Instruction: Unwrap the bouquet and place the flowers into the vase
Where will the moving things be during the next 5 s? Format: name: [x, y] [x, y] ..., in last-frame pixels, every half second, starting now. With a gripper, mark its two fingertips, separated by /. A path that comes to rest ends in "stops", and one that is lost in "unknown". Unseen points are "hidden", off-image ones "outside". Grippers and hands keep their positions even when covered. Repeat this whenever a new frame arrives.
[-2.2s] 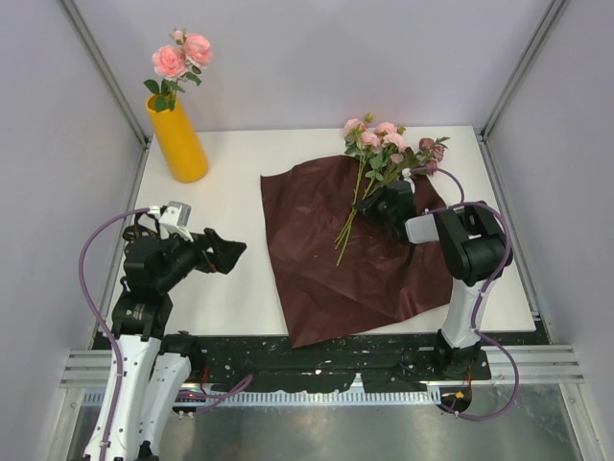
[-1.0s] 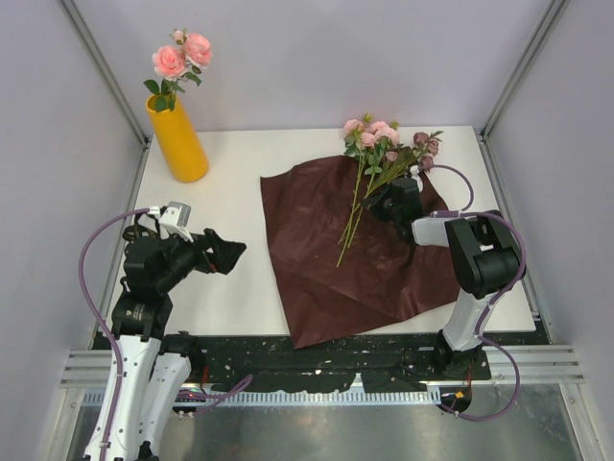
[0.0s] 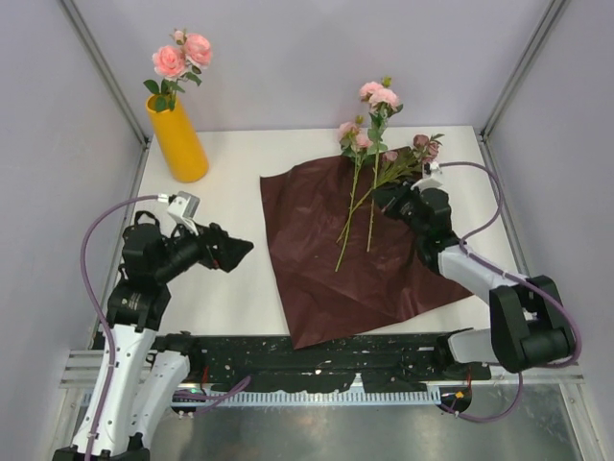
pink rose stem with large blooms: [379, 154] [327, 172] [284, 188] [277, 190] [276, 191] [215, 136] [151, 78] [127, 47] [124, 37] [143, 51] [162, 74]
robot's left gripper: [229, 233]/[252, 242] [260, 220]/[275, 231] [282, 205]/[291, 213] [291, 205]/[296, 211] [296, 215]/[299, 217] [281, 198]/[282, 198] [179, 114]/[180, 114] [131, 60]/[132, 60] [138, 42]/[139, 41] [150, 56]/[151, 56] [158, 98]/[192, 95]
robot's right gripper: [374, 192]/[374, 192] [348, 217]/[349, 217] [317, 255]/[317, 254] [309, 259]/[309, 259] [307, 258]/[307, 258] [304, 266]/[317, 248] [312, 265]/[329, 246] [311, 269]/[331, 249] [306, 268]/[326, 249] stops

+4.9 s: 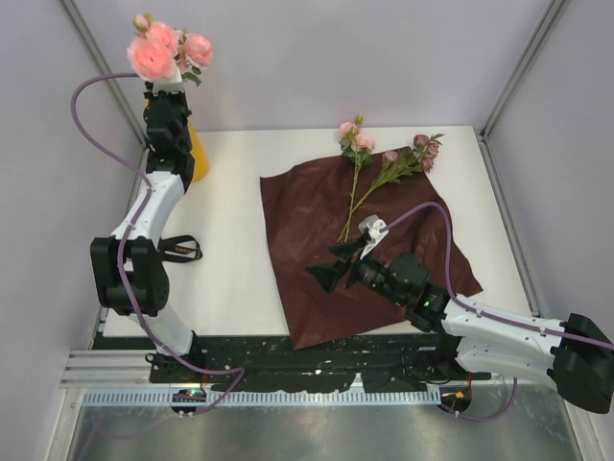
pink rose stem with large blooms: [161, 69] [164, 84] stops
dusty mauve rose stem: [394, 180] [394, 180] [394, 180] [394, 180] [394, 180] [394, 180] [394, 180] [397, 175] [402, 165] [405, 152] [377, 149]
robot's left gripper: [160, 83]/[170, 81] [169, 124]/[206, 125] [173, 165]/[209, 161] [207, 220]/[236, 219] [212, 245]/[241, 248] [209, 245]/[238, 248] [208, 246]/[238, 248] [208, 246]/[238, 248] [208, 246]/[237, 248] [215, 246]/[243, 251] [234, 237]/[253, 251]
robot's right gripper: [307, 266]/[327, 248] [312, 258]/[334, 243] [326, 246]/[353, 240] [359, 222]/[384, 226] [375, 197]/[389, 207] [368, 187]/[377, 198] [367, 185]/[374, 194] [369, 186]/[373, 192] [372, 190]/[372, 190] [384, 165]/[384, 166] [355, 184]/[355, 184]

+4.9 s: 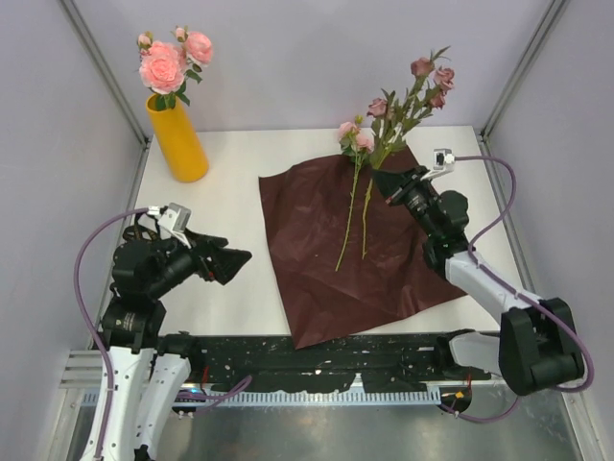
dusty mauve rose stem: [404, 136] [313, 177] [281, 191] [264, 198] [254, 182] [190, 109] [93, 67] [95, 56] [109, 54] [116, 55] [125, 64]
robot's left gripper: [228, 240]/[250, 251] [251, 234]/[262, 249] [269, 236]/[274, 249] [274, 239]/[276, 244] [274, 236]/[274, 236] [215, 165]/[215, 165] [126, 102]/[127, 102] [123, 79]/[123, 78] [129, 68]/[130, 67] [134, 67]/[135, 67] [149, 87]/[150, 87]
robot's right gripper: [372, 171]/[372, 171] [308, 227]/[308, 226] [275, 254]/[275, 253] [267, 255]/[267, 254] [262, 266]/[267, 244] [292, 260]/[305, 228] [313, 256]/[333, 225] [340, 251]/[362, 218] [357, 250]/[381, 217] stops

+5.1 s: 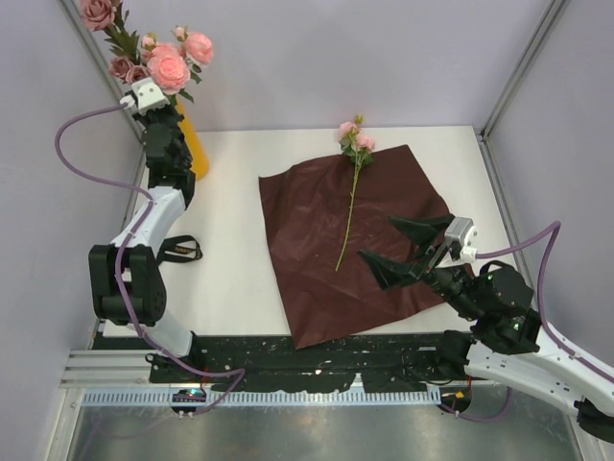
dusty mauve rose stem: [127, 65] [108, 86] [111, 116] stops
long-stemmed pink rose: [354, 181] [354, 181] [354, 181] [354, 181] [354, 181] [354, 181] [354, 181] [354, 181] [353, 179] [352, 175] [324, 185]
robot's left gripper: [149, 88]/[150, 88] [145, 105]/[171, 96] [151, 121]/[188, 116] [156, 149]/[194, 145] [183, 202]/[216, 198] [228, 258]/[252, 264] [229, 261]/[253, 269] [226, 262]/[251, 269] [224, 262]/[250, 268] [220, 261]/[246, 265] [227, 245]/[249, 252]
robot's right gripper: [357, 247]/[383, 216] [355, 245]/[382, 215] [357, 243]/[383, 216] [365, 238]/[393, 216] [357, 219]/[392, 214] [360, 209]/[379, 213] [351, 209]/[363, 212] [347, 202]/[355, 204] [353, 205]/[354, 206] [356, 195]/[356, 196] [353, 205]/[353, 205]

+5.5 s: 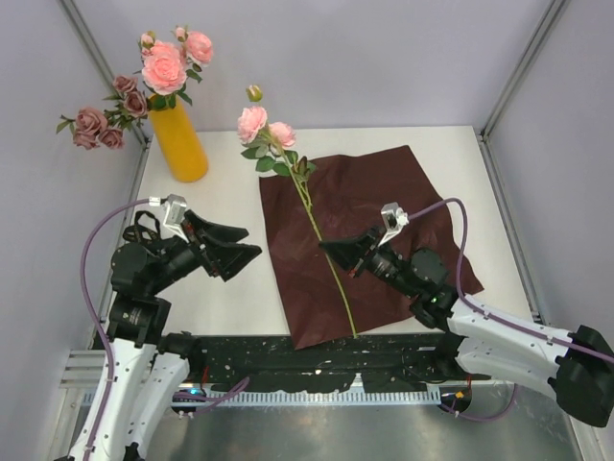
pink rose stem with large blooms: [166, 85] [166, 85] [166, 85] [166, 85] [166, 85] [166, 85] [166, 85] [166, 85] [169, 84] [174, 82] [180, 80]
long-stemmed pink rose: [296, 195] [268, 213] [241, 222] [209, 198] [151, 163] [97, 91] [91, 48] [109, 37] [117, 38] [131, 46] [144, 54]
robot's left gripper: [248, 231]/[260, 245] [262, 226]/[268, 236] [268, 233]/[271, 238] [250, 221]/[251, 221] [169, 164]/[170, 164] [109, 92]/[110, 92] [112, 57]/[114, 57] [113, 37]/[115, 37] [117, 30]/[119, 30] [133, 48]/[134, 48] [148, 70]/[149, 70]
robot's right gripper: [321, 242]/[321, 241] [298, 268]/[298, 268] [285, 277]/[286, 277] [281, 284]/[293, 259] [302, 274]/[318, 249] [315, 272]/[333, 246] [319, 269]/[340, 242] [314, 270]/[336, 244] [310, 269]/[333, 243] stops

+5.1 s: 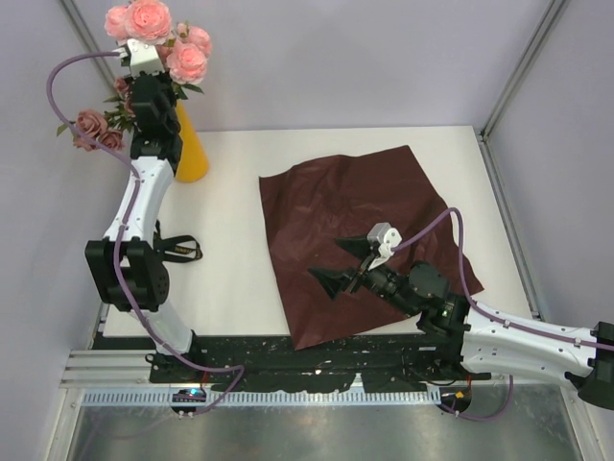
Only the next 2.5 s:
pink rose stem with large blooms: [180, 80] [188, 69] stops
dusty mauve rose stem: [111, 116] [95, 100] [104, 99] stops
long-stemmed pink rose: [146, 55] [136, 63] [119, 84] [122, 89] stops
robot's left gripper: [149, 72]/[150, 72] [137, 94]/[169, 84] [134, 112]/[175, 104] [213, 199]/[240, 207] [239, 241]/[259, 262] [237, 241]/[258, 263]
robot's right gripper: [309, 266]/[332, 239] [313, 263]/[336, 236] [320, 256]/[346, 234] [354, 241]/[387, 233] [368, 244]/[401, 237] [375, 243]/[408, 238]

